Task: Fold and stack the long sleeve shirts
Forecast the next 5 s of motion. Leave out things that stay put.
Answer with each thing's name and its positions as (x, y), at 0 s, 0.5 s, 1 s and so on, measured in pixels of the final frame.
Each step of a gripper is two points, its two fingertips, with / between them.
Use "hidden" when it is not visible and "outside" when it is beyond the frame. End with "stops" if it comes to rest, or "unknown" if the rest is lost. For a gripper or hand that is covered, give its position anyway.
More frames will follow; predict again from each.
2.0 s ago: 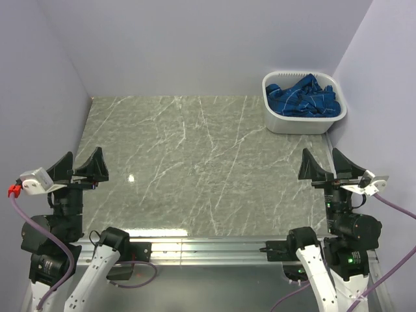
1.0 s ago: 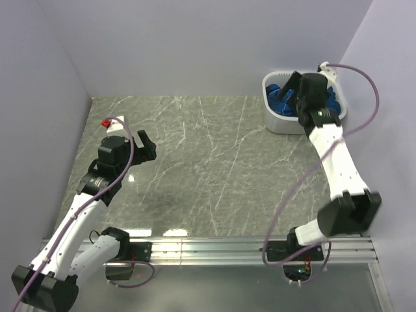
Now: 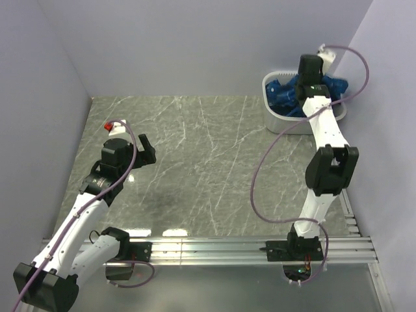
blue plaid long sleeve shirt: (304, 94) (251, 72) (205, 100) (199, 124) (204, 144) (208, 147) (212, 146) (196, 139) (192, 138) (189, 137) (189, 142)
robot's left gripper: (132, 153)/(154, 149) (128, 152)/(150, 148) (123, 152)/(145, 146) (120, 152)/(143, 145) (123, 154)/(145, 147) (123, 154)/(146, 147) (124, 153)/(146, 147) (132, 153)/(153, 149) (142, 157)/(162, 151) (129, 153)/(149, 144) (127, 154)/(147, 145)
robot's right gripper: (306, 83)/(306, 83) (259, 5)/(259, 5) (186, 36)/(186, 36) (199, 127)/(216, 121) (245, 115)/(259, 123) (252, 122)/(256, 126) (245, 94)/(245, 94) (198, 70)/(213, 69) (217, 120)/(232, 118) (194, 156)/(199, 153) (201, 206)/(201, 206)

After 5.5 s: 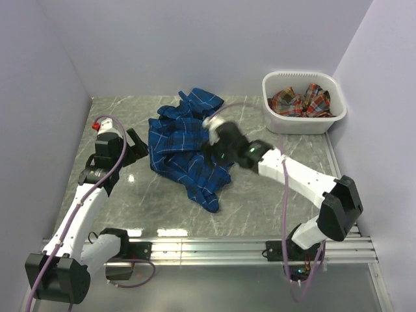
blue plaid long sleeve shirt: (189, 147) (189, 147) (190, 147) (183, 147) (180, 154) (179, 156) (179, 156) (180, 156) (182, 154) (187, 152) (187, 153)
robot's left gripper: (126, 155)/(146, 146) (126, 154)/(146, 145) (126, 154)/(145, 145) (109, 142)/(131, 130) (77, 133)/(101, 118) (127, 139)/(146, 128) (147, 137)/(163, 126) (159, 134)/(159, 134) (139, 134)/(139, 134) (138, 171)/(138, 171) (138, 172)/(138, 172)
robot's right gripper: (206, 163)/(219, 155) (224, 138)/(237, 148) (228, 135)/(228, 135) (172, 117)/(172, 117) (166, 190)/(179, 180) (222, 171)/(238, 175) (216, 172)/(229, 178) (219, 177)/(223, 179) (233, 142)/(233, 142) (239, 139)/(254, 144) (246, 162)/(260, 172)

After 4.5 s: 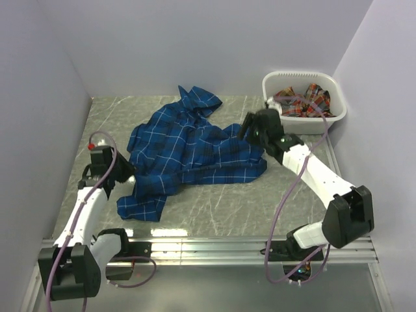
blue plaid long sleeve shirt: (187, 151) (187, 153) (187, 153) (183, 137) (180, 112) (178, 117) (180, 117) (171, 112) (174, 124) (174, 121) (174, 118)
robot's left gripper: (137, 168)/(137, 168) (138, 172)/(138, 172) (138, 172)/(138, 172) (116, 111)/(116, 111) (97, 92)/(97, 92) (68, 55)/(68, 55) (90, 58)/(90, 58) (66, 59)/(66, 59) (68, 67)/(68, 67) (99, 65)/(99, 65) (96, 81)/(96, 81)
robot's right gripper: (238, 133)/(253, 139) (245, 162)/(260, 172) (251, 168)/(254, 171) (247, 104)/(247, 104) (263, 89)/(263, 89) (289, 66)/(289, 66) (264, 60)/(264, 60) (287, 76)/(287, 76) (285, 78)/(285, 78) (244, 60)/(244, 60) (259, 79)/(259, 79)

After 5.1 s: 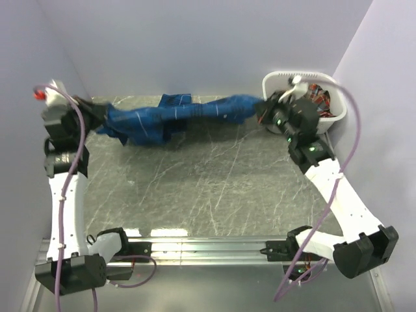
blue plaid long sleeve shirt: (174, 118) (186, 149) (188, 156) (188, 156) (188, 155) (189, 153) (189, 153) (189, 153) (189, 153) (186, 156) (181, 160)
robot's left gripper: (105, 105)/(105, 105) (108, 167)/(118, 157) (117, 169)/(131, 155) (118, 161)/(132, 148) (115, 157)/(129, 144) (115, 157)/(129, 144) (118, 160)/(133, 148) (121, 183)/(135, 168) (129, 196)/(139, 181) (114, 180)/(114, 180) (106, 165)/(119, 148)
robot's right gripper: (254, 103)/(254, 103) (249, 175)/(260, 177) (211, 186)/(223, 180) (168, 217)/(171, 208) (170, 213)/(171, 209) (173, 199)/(178, 190) (185, 177)/(196, 165) (223, 178)/(239, 173) (255, 176)/(270, 182) (237, 198)/(245, 199) (243, 161)/(256, 164)

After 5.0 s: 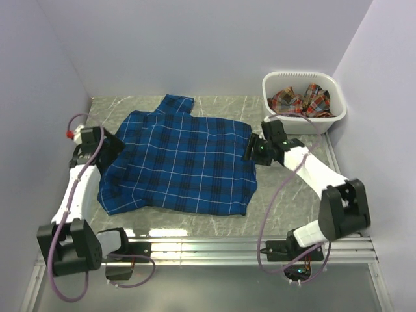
blue plaid long sleeve shirt: (181, 160) (179, 160) (174, 162) (174, 162) (174, 162) (174, 162) (167, 166) (163, 168) stops
robot's left gripper: (108, 163)/(122, 146) (129, 168)/(142, 154) (117, 150)/(132, 136) (135, 156)/(154, 146) (144, 172)/(163, 164) (143, 173)/(162, 166) (133, 175)/(152, 165) (129, 176)/(147, 164) (133, 174)/(150, 163) (136, 177)/(153, 166) (136, 178)/(153, 167)
robot's right gripper: (242, 159)/(254, 163) (225, 176)/(235, 176) (211, 199)/(224, 195) (238, 141)/(253, 141) (238, 140)/(250, 138) (244, 144)/(244, 144) (191, 155)/(191, 155) (169, 199)/(170, 198) (203, 168)/(210, 167) (205, 176)/(211, 176) (201, 176)/(207, 176)

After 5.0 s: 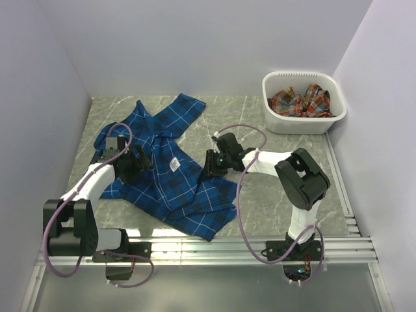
blue plaid long sleeve shirt: (164, 168) (164, 168) (165, 169) (165, 170) (165, 171) (165, 171) (166, 171) (166, 171) (167, 172) (170, 174) (171, 175)
robot's right gripper: (202, 175)/(206, 176) (204, 173)/(204, 173) (207, 175)/(207, 175) (203, 177)/(206, 177) (207, 179)/(208, 179) (208, 181)/(211, 181) (208, 181)/(211, 181) (210, 180)/(211, 180) (212, 177)/(212, 177) (218, 181)/(218, 181) (223, 185)/(223, 185)

